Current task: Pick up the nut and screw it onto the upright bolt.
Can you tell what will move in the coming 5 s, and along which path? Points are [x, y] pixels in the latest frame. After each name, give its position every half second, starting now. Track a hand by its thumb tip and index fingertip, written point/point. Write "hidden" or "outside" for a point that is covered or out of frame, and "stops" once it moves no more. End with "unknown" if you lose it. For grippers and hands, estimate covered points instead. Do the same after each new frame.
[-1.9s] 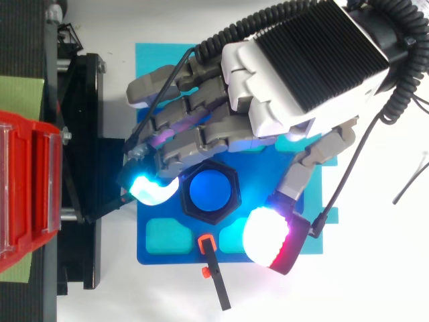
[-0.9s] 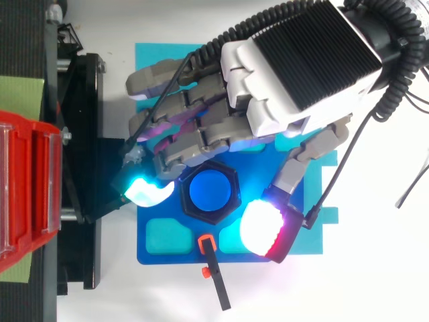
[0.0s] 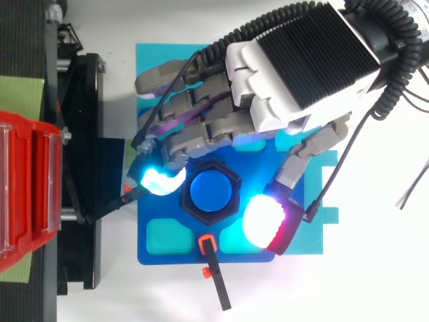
five-fingered robot hand with glowing fingertips: [259, 231]/[165, 186] [266, 213]/[187, 166] [272, 194]/[208, 147] [279, 174]/[220, 126] [282, 165]/[174, 114] [272, 195]/[153, 149] [272, 205]/[155, 160] [273, 207]/[157, 163] [276, 204]/[167, 161] [277, 202]/[172, 158] [277, 200]/[175, 154]

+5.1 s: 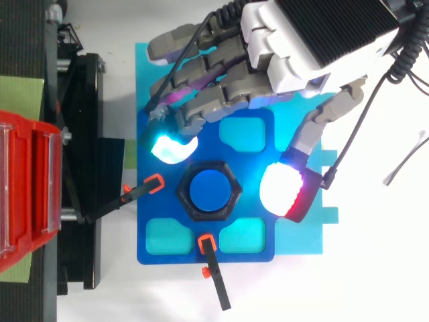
five-fingered robot hand with glowing fingertips: [277, 199]/[176, 154] [277, 198]/[188, 150] [282, 188]/[207, 138] [289, 174]/[220, 126] [295, 175]/[188, 129] [290, 205]/[171, 170] [284, 209]/[168, 175] [277, 213]/[166, 180] [272, 216]/[164, 183] [272, 215]/[166, 179] [267, 210]/[166, 175]

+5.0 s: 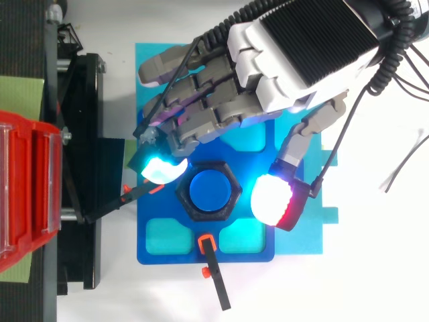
five-fingered robot hand with glowing fingertips: [267, 210]/[166, 175] [268, 204]/[179, 166] [273, 188]/[198, 147] [277, 176]/[213, 133] [278, 180]/[202, 138] [277, 188]/[185, 147] [277, 196]/[168, 156] [278, 192]/[178, 150] [278, 190]/[189, 146] [278, 188]/[197, 142] [280, 183]/[207, 137]

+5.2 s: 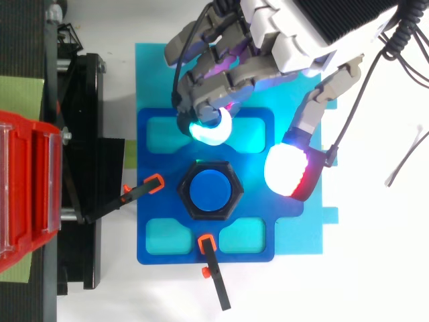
five-fingered robot hand with glowing fingertips: [282, 180]/[213, 135] [284, 190]/[181, 149] [278, 202]/[182, 161] [279, 196]/[201, 152] [283, 192]/[199, 149] [286, 198]/[176, 158] [283, 202]/[172, 164] [280, 201]/[178, 162] [280, 197]/[196, 155] [284, 196]/[193, 154] [286, 198]/[177, 161]

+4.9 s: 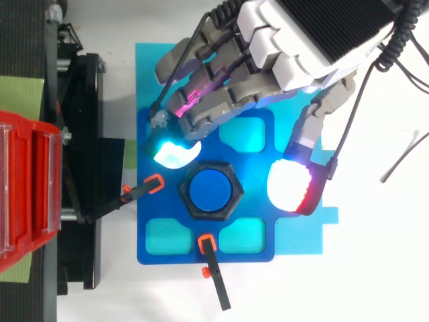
five-fingered robot hand with glowing fingertips: [286, 197]/[178, 159] [284, 204]/[173, 168] [275, 218]/[165, 183] [277, 207]/[170, 172] [277, 206]/[188, 164] [282, 196]/[207, 150] [286, 201]/[196, 163] [290, 206]/[184, 177] [295, 211]/[172, 191] [288, 205]/[172, 185] [282, 200]/[172, 180]

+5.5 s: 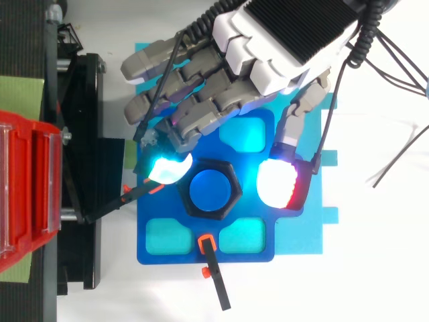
five-fingered robot hand with glowing fingertips: [275, 194]/[172, 175] [276, 188]/[183, 162] [278, 179]/[198, 147] [284, 174]/[195, 143] [287, 176]/[175, 152] [285, 180]/[179, 155] [283, 184]/[183, 159] [284, 180]/[197, 148] [285, 177]/[202, 145] [287, 178]/[190, 151] [288, 180]/[173, 160]

